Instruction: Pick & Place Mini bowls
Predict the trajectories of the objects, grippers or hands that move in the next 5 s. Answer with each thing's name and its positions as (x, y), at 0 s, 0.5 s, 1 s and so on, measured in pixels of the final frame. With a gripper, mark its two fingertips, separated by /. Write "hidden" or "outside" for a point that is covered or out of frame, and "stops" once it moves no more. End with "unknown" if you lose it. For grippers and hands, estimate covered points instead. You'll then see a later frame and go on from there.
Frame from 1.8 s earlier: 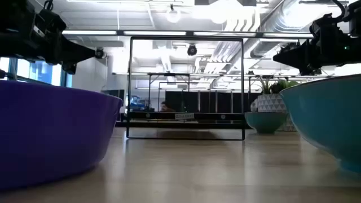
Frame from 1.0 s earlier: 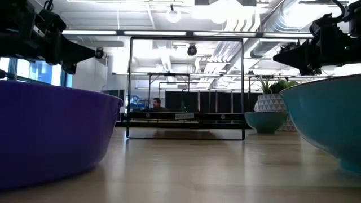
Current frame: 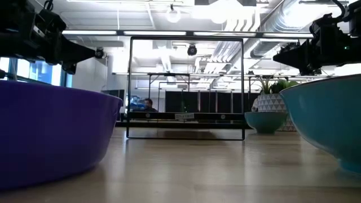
robot's right gripper: (274, 58)/(274, 58) (275, 46)/(275, 46) (285, 13)/(285, 13) (279, 17)/(279, 17) (263, 55)/(263, 57) (256, 67)/(256, 70) (256, 80)/(257, 81) (256, 84)/(257, 84) (268, 111)/(266, 107) (274, 125)/(272, 121) (268, 120)/(268, 120)

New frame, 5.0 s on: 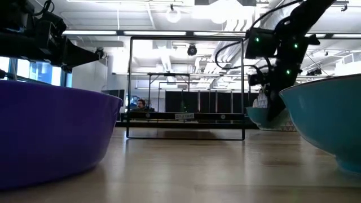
small teal bowl: (267, 118) (239, 76) (199, 80) (186, 96) (185, 102) (184, 104) (183, 105) stops
robot's right gripper: (268, 120)/(268, 120) (234, 73)/(234, 73) (194, 78)/(194, 78) (188, 100)/(188, 99) (187, 104)/(186, 104) (186, 106)/(186, 105) (186, 105)/(185, 104) (186, 105)/(185, 103) (185, 94)/(184, 91) (196, 80)/(196, 80) (214, 50)/(214, 50)

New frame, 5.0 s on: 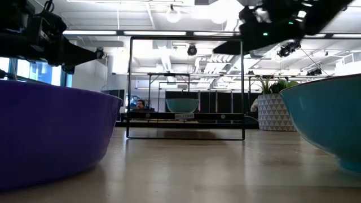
robot's left gripper: (96, 58)/(96, 58) (96, 55)/(96, 55) (99, 58)/(99, 58) (105, 60)/(105, 60) (103, 65)/(103, 65) (98, 84)/(98, 84) (105, 103)/(107, 103) (99, 112)/(101, 113) (98, 119)/(100, 121) (96, 118)/(97, 118) (132, 73)/(132, 73)
robot's right gripper: (214, 50)/(214, 50) (237, 46)/(237, 46) (240, 54)/(240, 54) (240, 56)/(240, 56) stops

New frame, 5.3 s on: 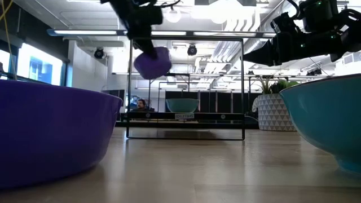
small purple bowl: (153, 63) (178, 81) (181, 95) (182, 96) (182, 103) (181, 103) stops
robot's left gripper: (156, 60)/(156, 60) (182, 79)/(182, 79) (183, 93)/(183, 93) (184, 99)/(184, 99) (183, 104)/(183, 104) (182, 104)/(182, 104) (185, 90)/(185, 90) (182, 69)/(183, 69) (179, 58)/(179, 58) (156, 42)/(156, 42) (113, 33)/(113, 33)

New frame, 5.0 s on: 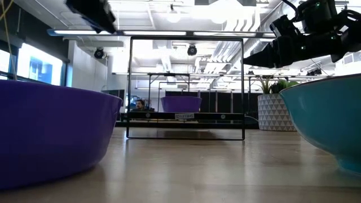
yellow bowl: hidden hidden hidden hidden hidden hidden hidden hidden (39, 66) (89, 67) (134, 68)
robot's left gripper: (113, 33)/(113, 33) (0, 22)/(0, 22) outside outside outside outside outside (1, 65)/(0, 65) (64, 54)/(63, 53) (96, 65)/(96, 65) (127, 70)/(128, 70)

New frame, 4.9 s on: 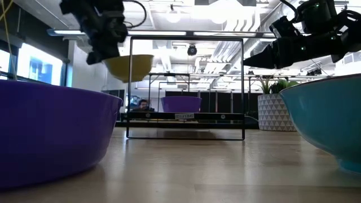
yellow bowl: (129, 68) (155, 67) (170, 71) (177, 80) (179, 87) (181, 93) (182, 99) stops
robot's left gripper: (122, 67)/(122, 67) (149, 67)/(149, 67) (160, 76)/(160, 76) (165, 82)/(165, 81) (165, 85)/(165, 85) (167, 94)/(168, 94) (164, 96)/(166, 94) (160, 97)/(165, 92) (162, 80)/(168, 75) (159, 65)/(160, 65) (156, 60)/(156, 60)

